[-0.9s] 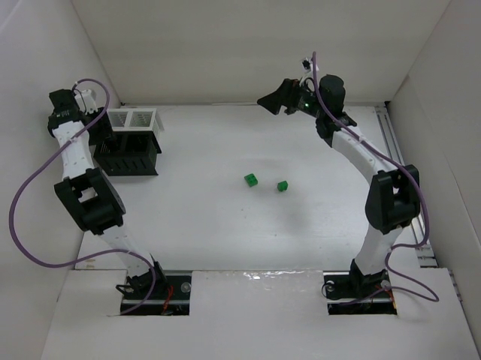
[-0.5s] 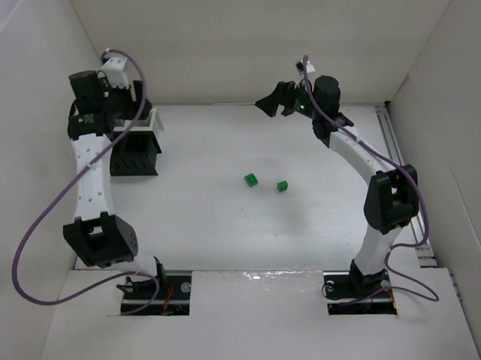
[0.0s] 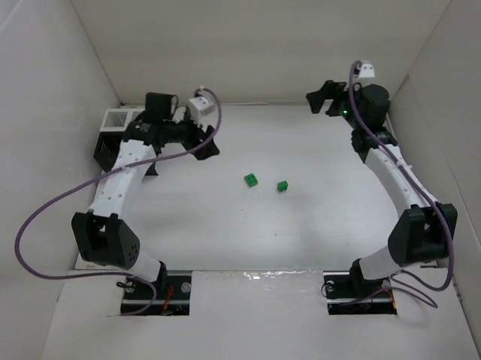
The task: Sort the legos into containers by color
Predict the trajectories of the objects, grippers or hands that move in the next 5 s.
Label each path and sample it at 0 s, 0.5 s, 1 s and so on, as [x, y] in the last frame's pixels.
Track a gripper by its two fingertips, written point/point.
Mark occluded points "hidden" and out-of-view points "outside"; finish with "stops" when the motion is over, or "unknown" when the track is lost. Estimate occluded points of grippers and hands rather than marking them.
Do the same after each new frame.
larger green lego brick: [251, 180] [251, 180] [251, 180] [251, 180] hidden hidden hidden [141, 139] [139, 143] [138, 148] [138, 150]
robot's left gripper: [208, 137]/[220, 151] [238, 157]/[233, 171] [262, 171]/[254, 180] [260, 178]/[250, 188] [257, 179]/[251, 184] [247, 163]/[244, 169] [163, 86]/[171, 89] [133, 124]/[141, 124] [137, 141]/[145, 141] [125, 137]/[146, 138] [210, 121]/[222, 139]
robot's right gripper: [309, 94]/[331, 93] [340, 110]/[361, 111] [344, 115]/[366, 116] [345, 116]/[366, 117] [346, 116]/[368, 117] [332, 119]/[351, 120] [305, 107]/[322, 106] [300, 109]/[317, 107] [293, 109]/[310, 108] [293, 109]/[311, 107] [296, 110]/[314, 109]

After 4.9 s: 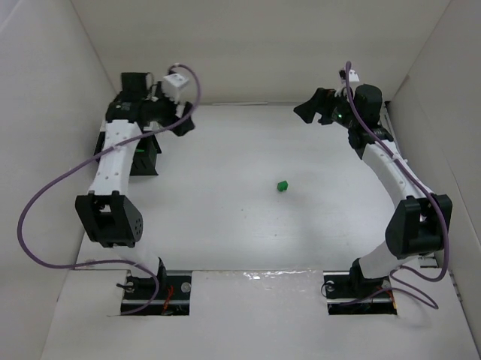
small green lego brick: [283, 186] [283, 186] [283, 186] [283, 186] hidden hidden hidden hidden hidden [140, 148] [140, 148]
robot's left gripper: [178, 113]/[195, 127] [259, 157]/[264, 172] [283, 176]/[289, 189] [288, 178]/[293, 190] [283, 183]/[287, 191] [261, 172]/[264, 175] [154, 122]/[160, 124] [137, 148]/[143, 148] [133, 135]/[139, 135] [129, 142]/[146, 142] [121, 83]/[147, 85]
robot's right gripper: [295, 108]/[312, 107] [322, 105]/[343, 112] [345, 112]/[364, 125] [357, 116]/[375, 129] [356, 118]/[373, 132] [344, 120]/[360, 133] [288, 104]/[305, 109] [275, 103]/[293, 105] [275, 103]/[294, 105] [276, 103]/[295, 104] [280, 110]/[300, 109]

